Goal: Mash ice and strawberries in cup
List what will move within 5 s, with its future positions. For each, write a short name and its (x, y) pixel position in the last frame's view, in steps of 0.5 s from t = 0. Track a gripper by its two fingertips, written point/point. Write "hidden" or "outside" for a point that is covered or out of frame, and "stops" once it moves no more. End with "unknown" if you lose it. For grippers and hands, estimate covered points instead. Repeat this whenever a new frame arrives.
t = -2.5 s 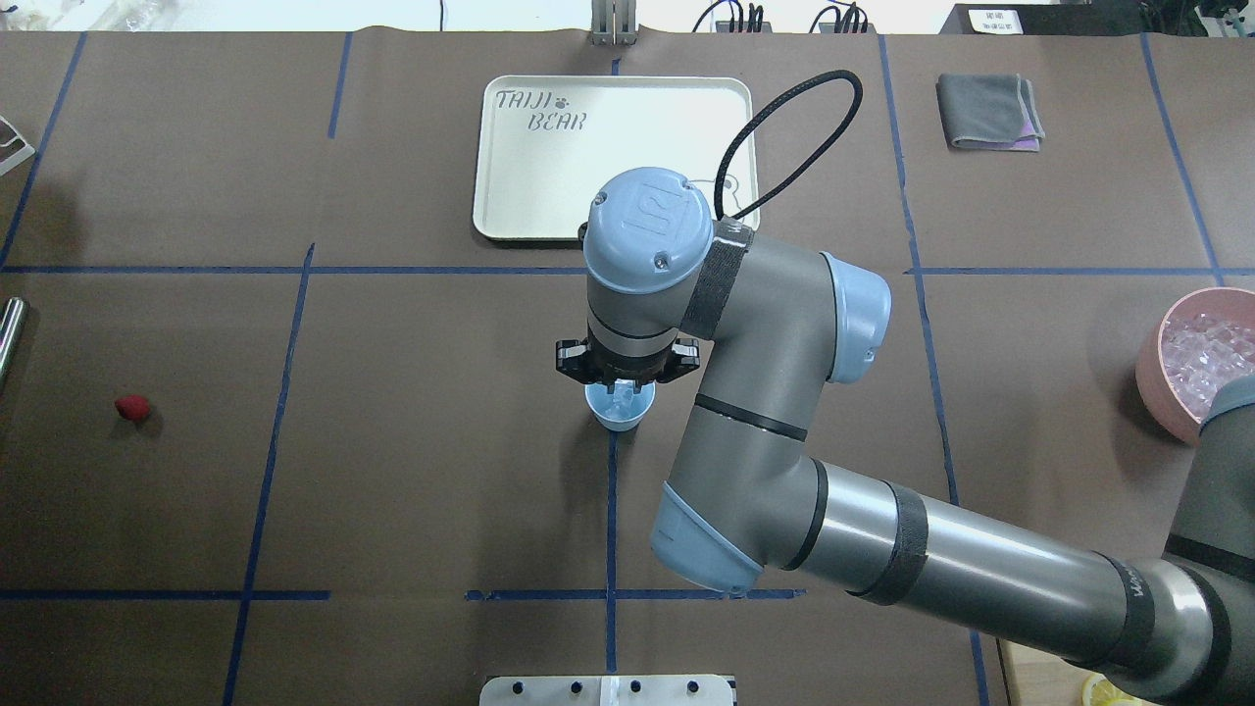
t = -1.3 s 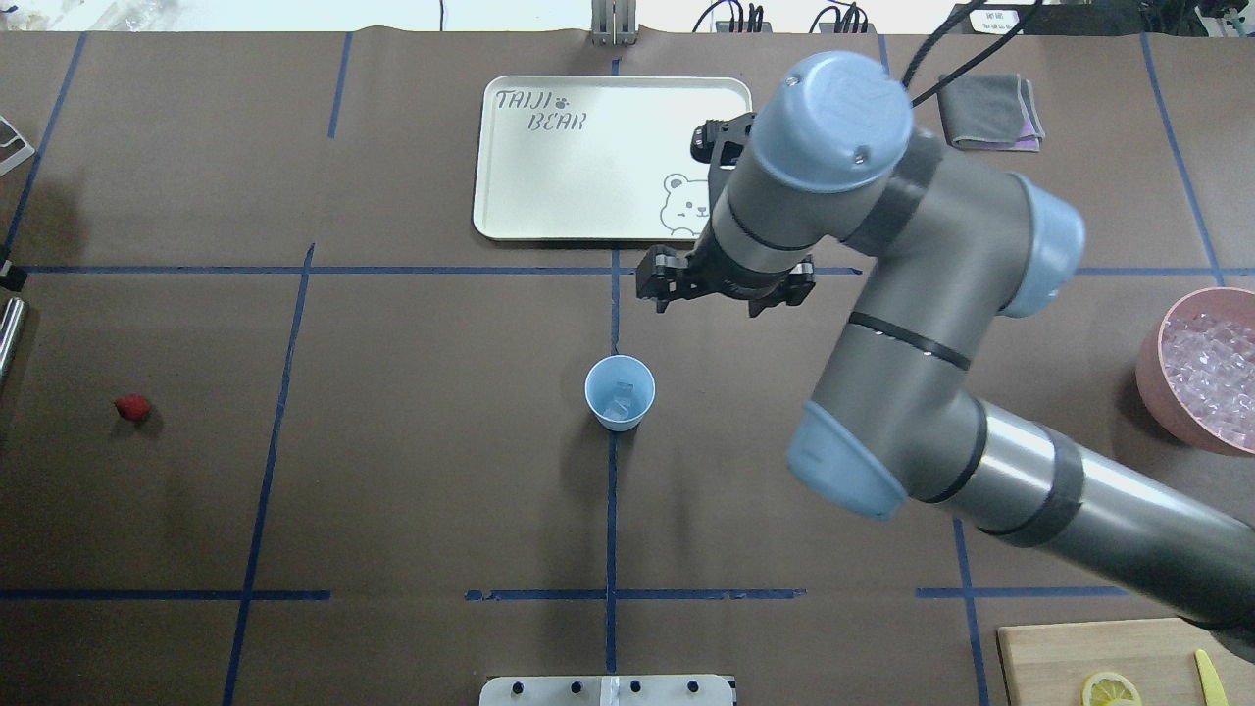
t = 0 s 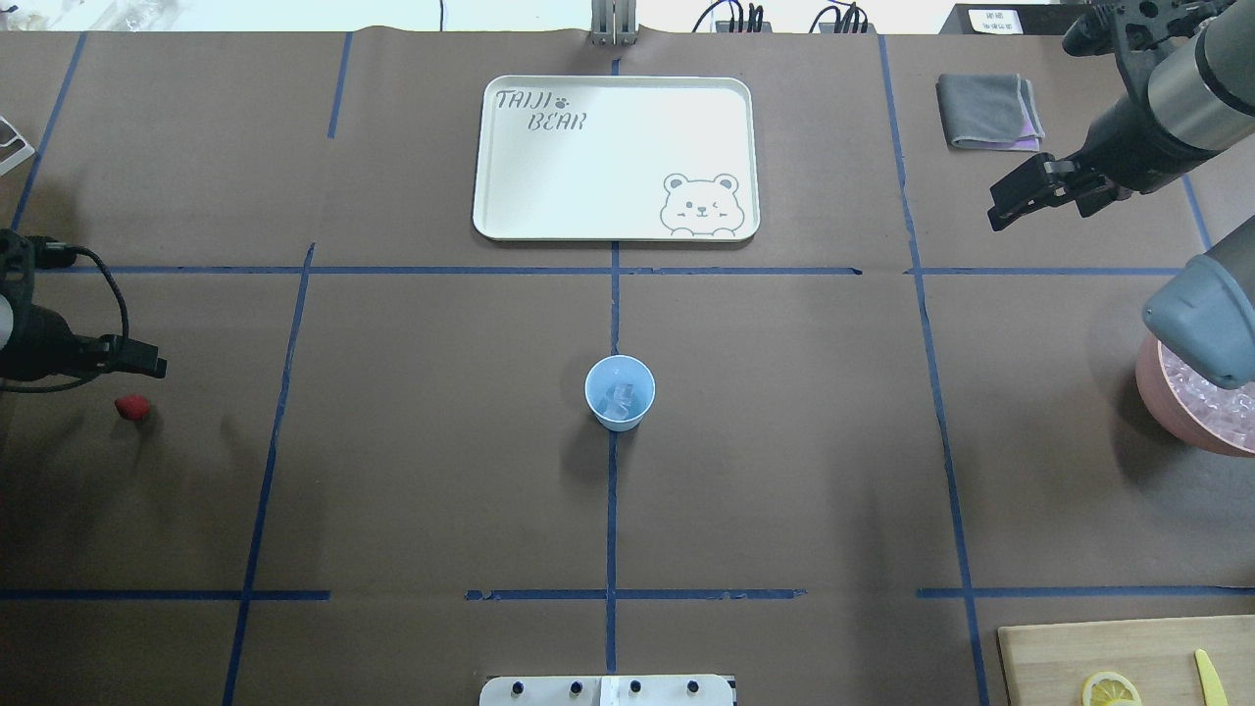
red strawberry: (133, 408) (133, 408) (133, 408) (133, 408) hidden hidden hidden (253, 368) (415, 367) (577, 365) (615, 370)
robot's left gripper: (97, 371)/(165, 371) (103, 390)/(171, 390) (101, 401)/(167, 401) (109, 405)/(167, 406) (121, 409)/(162, 409) (130, 410)/(153, 410) (143, 398)/(166, 398) (239, 349)/(266, 348) (466, 358)/(494, 353) (592, 371)/(619, 366) (601, 376)/(628, 372)
robot's right gripper: (987, 222)/(1068, 210) (989, 222)/(1070, 210) (988, 222)/(1069, 210) (988, 221)/(1068, 209) (987, 221)/(1068, 209) (987, 220)/(1068, 208) (996, 217)/(1077, 205) (1022, 223)/(1104, 211) (1083, 236)/(1166, 224) (1100, 244)/(1184, 232) (1102, 246)/(1186, 235)

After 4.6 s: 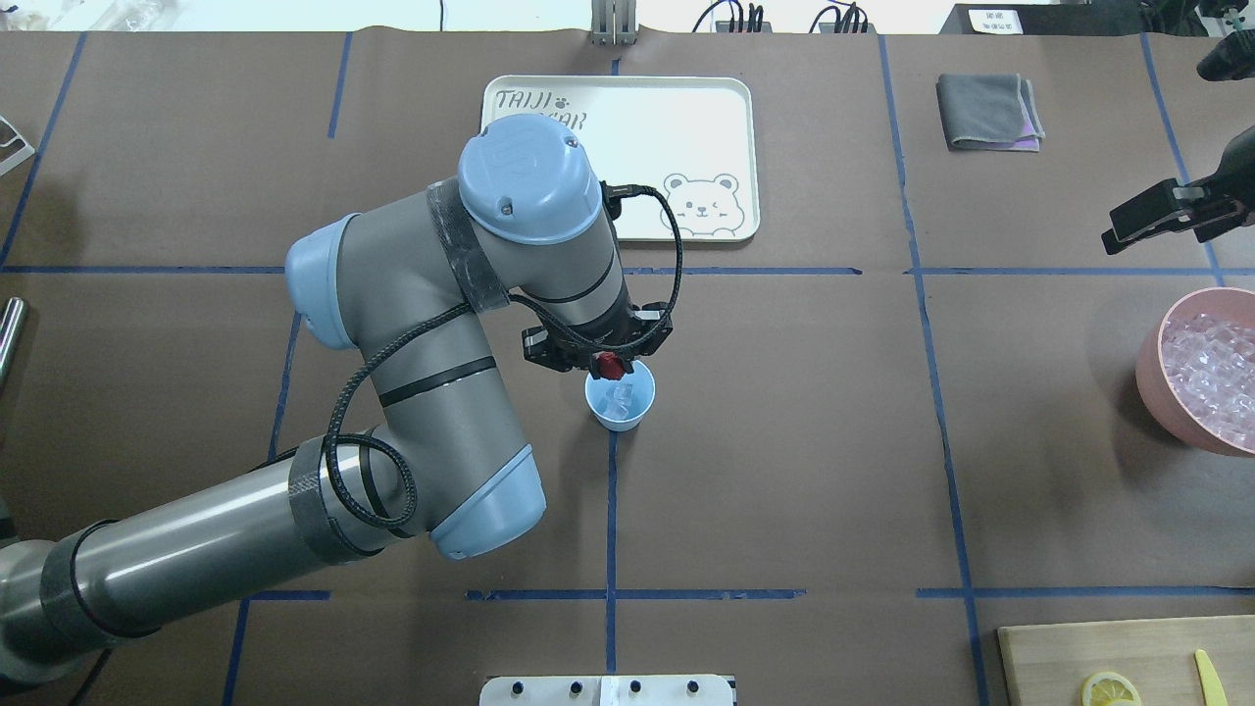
robot's left gripper: (597, 372)/(624, 367) (603, 378)/(629, 373) (600, 380)/(637, 374) (563, 371)/(644, 358) (417, 317)/(499, 315) (211, 232)/(290, 245) (20, 184)/(97, 207) outside outside outside/(24, 283) outside/(41, 332)
robot's right gripper: (1101, 245)/(1185, 233) (1102, 246)/(1186, 235) (1102, 246)/(1185, 235) (1106, 244)/(1190, 233) (1198, 254)/outside outside outside outside stops

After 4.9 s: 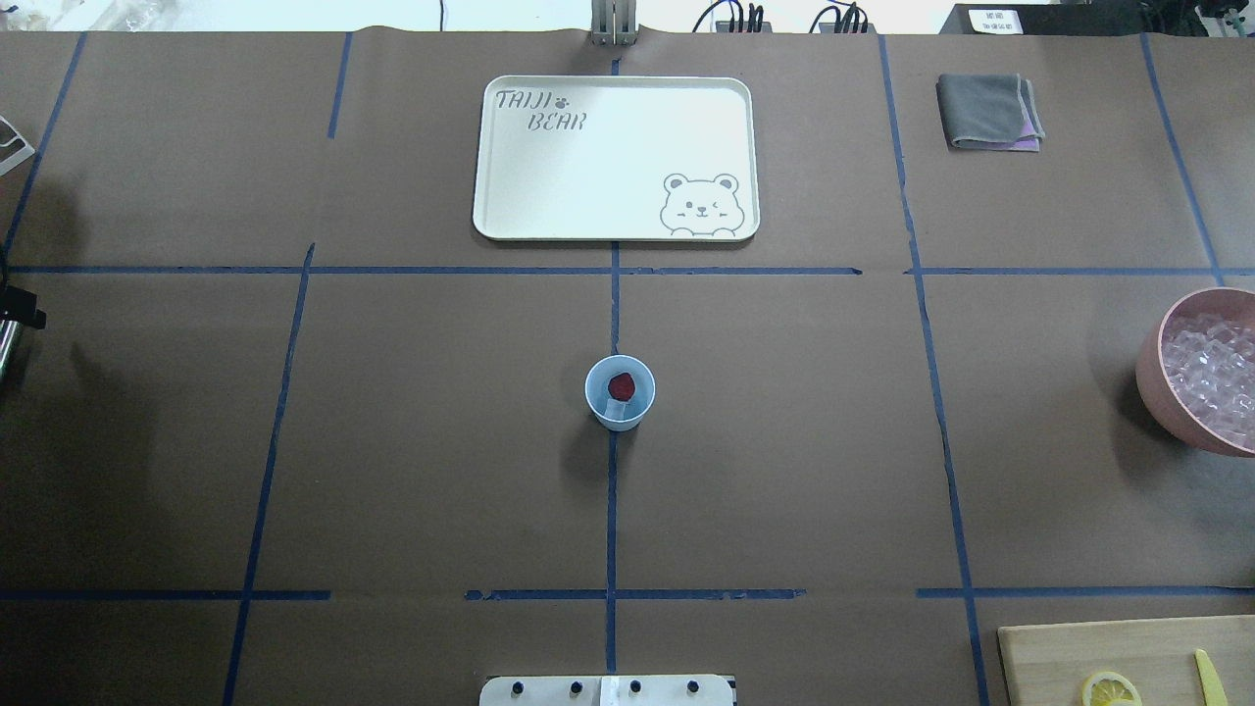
steel muddler with black tip: (6, 345) (6, 345) (6, 345) (6, 345) (6, 345) (6, 345) (6, 346) (6, 337) (15, 290) (63, 198) (131, 87)
robot's left gripper: outside/(46, 324) outside/(31, 344) outside/(37, 342) outside/(42, 341) outside/(44, 340) outside/(42, 341) (4, 341)/(34, 341) (10, 332)/(30, 332) (12, 278)/(32, 278) (62, 140)/(83, 146) (145, 9)/(167, 20)

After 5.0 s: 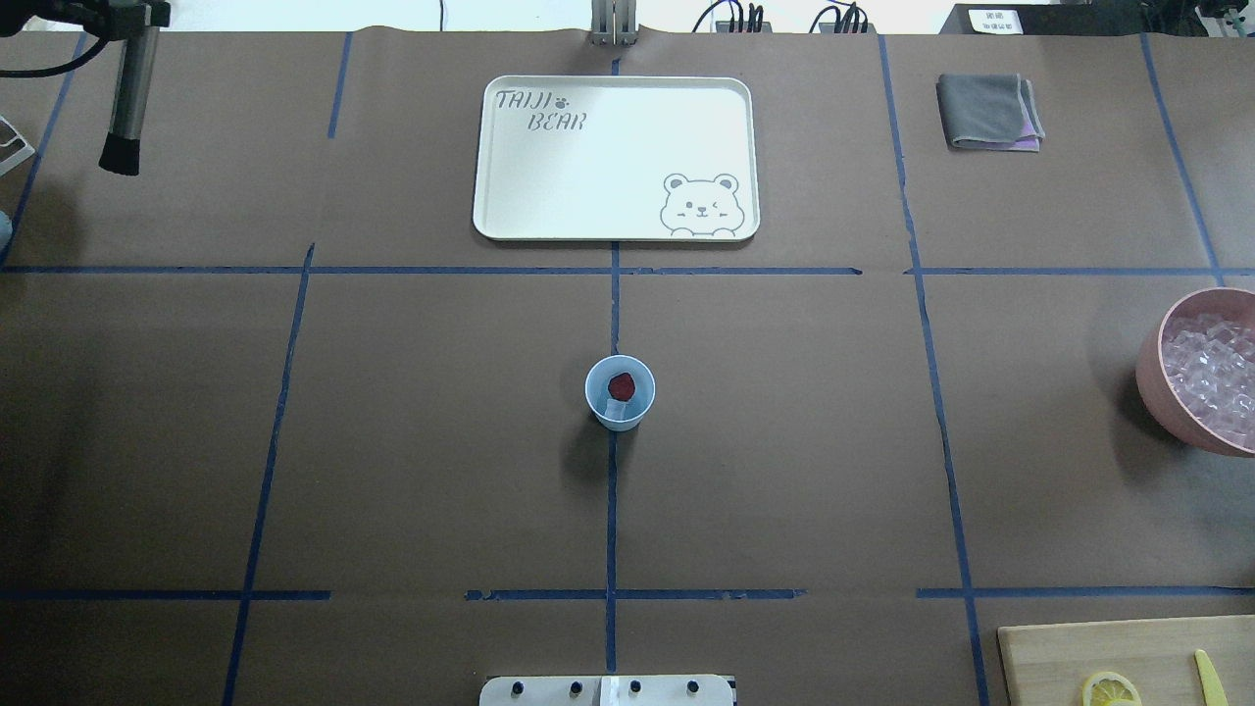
steel muddler with black tip: (133, 82) (270, 61) (395, 82) (502, 121) (555, 194) (582, 229) (587, 250) (592, 271) (597, 290) (601, 299) (605, 308)
robot's left gripper: (150, 7)/(173, 18) outside (401, 16)/(422, 28) (501, 67)/(518, 80) (546, 144)/(561, 158) (572, 179)/(587, 192) (585, 218)/(600, 231) (585, 227)/(601, 239) (586, 241)/(601, 253) (590, 248)/(605, 260) (595, 264)/(611, 276)

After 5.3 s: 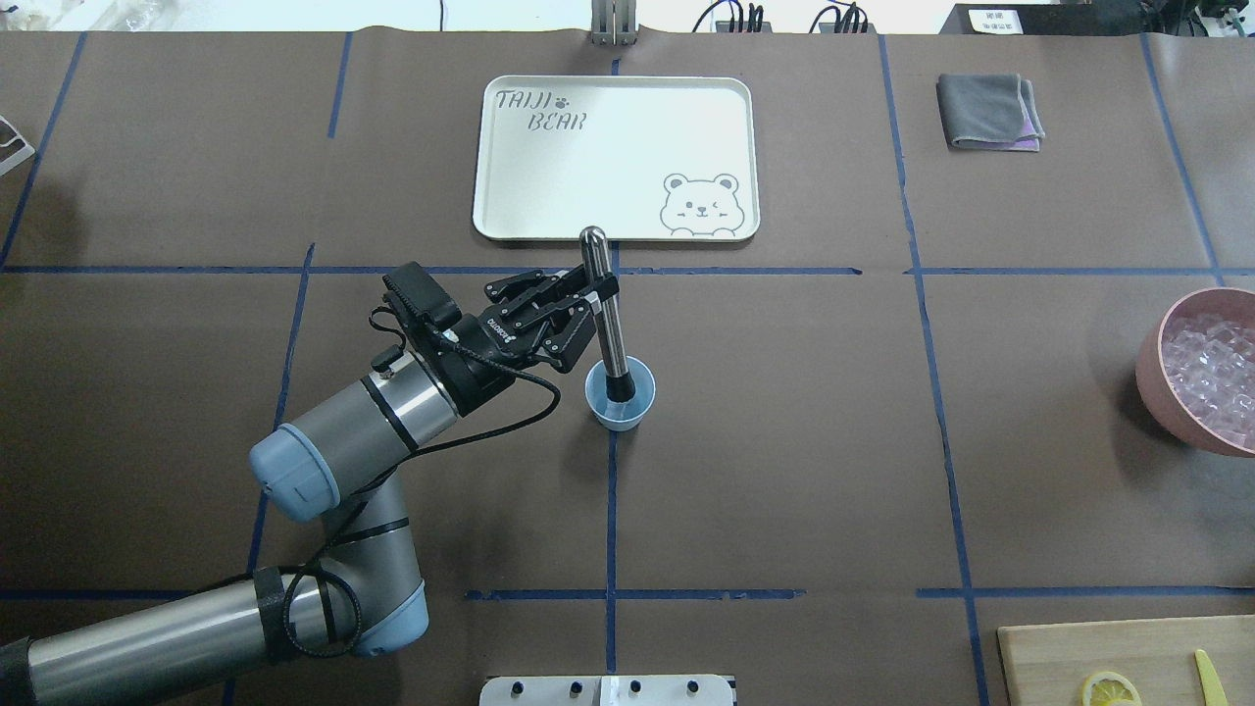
steel muddler with black tip: (608, 314) (605, 316) (602, 319) (605, 313) (608, 307) (609, 267) (544, 226) (385, 239) (219, 267) (143, 278) (67, 289)
robot's left gripper: (598, 268)/(613, 280) (597, 271)/(612, 282) (595, 274)/(610, 285) (596, 276)/(611, 288) (605, 273)/(621, 284) (603, 215)/(621, 228) (539, 164)/(561, 177) (391, 175)/(413, 182) (223, 225)/(245, 225) (122, 274)/(146, 273) (18, 274)/(43, 275)

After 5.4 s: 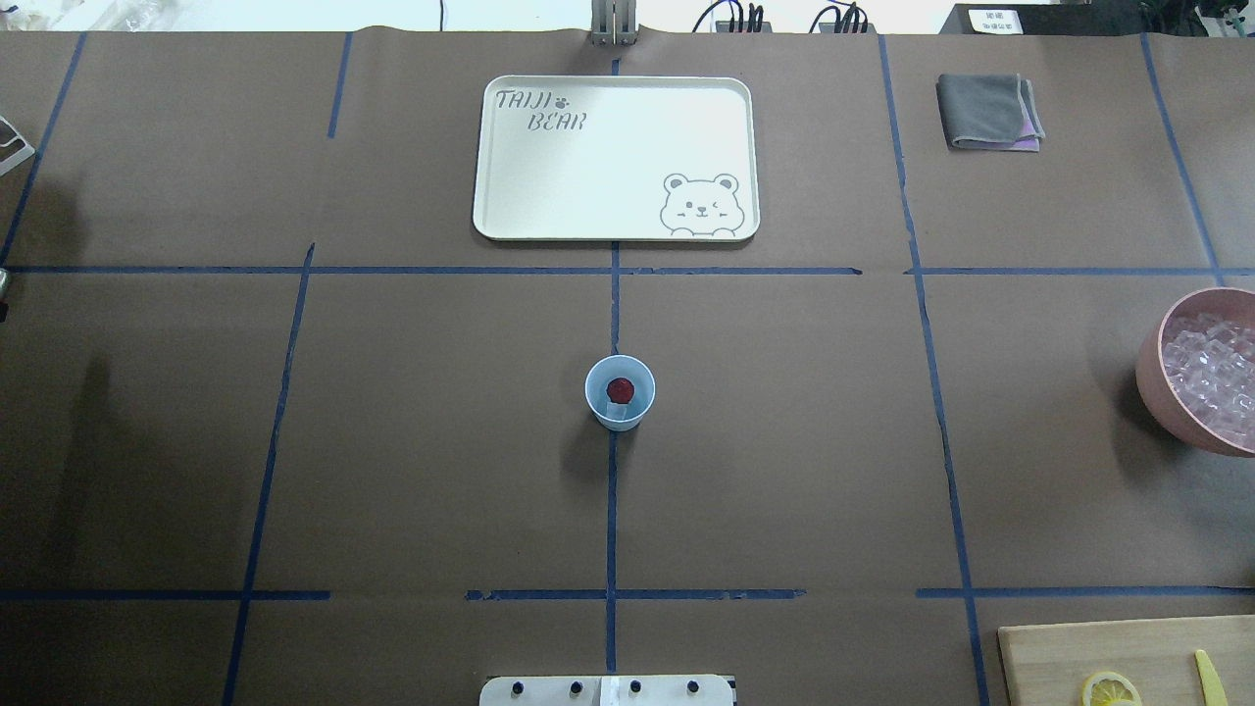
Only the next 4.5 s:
steel muddler with black tip: (0, 298) hidden hidden (1, 326) (5, 349) stops
robot's left gripper: outside/(9, 315) outside outside/(2, 326) outside/(10, 333) outside/(20, 340) outside/(31, 327) outside outside outside outside

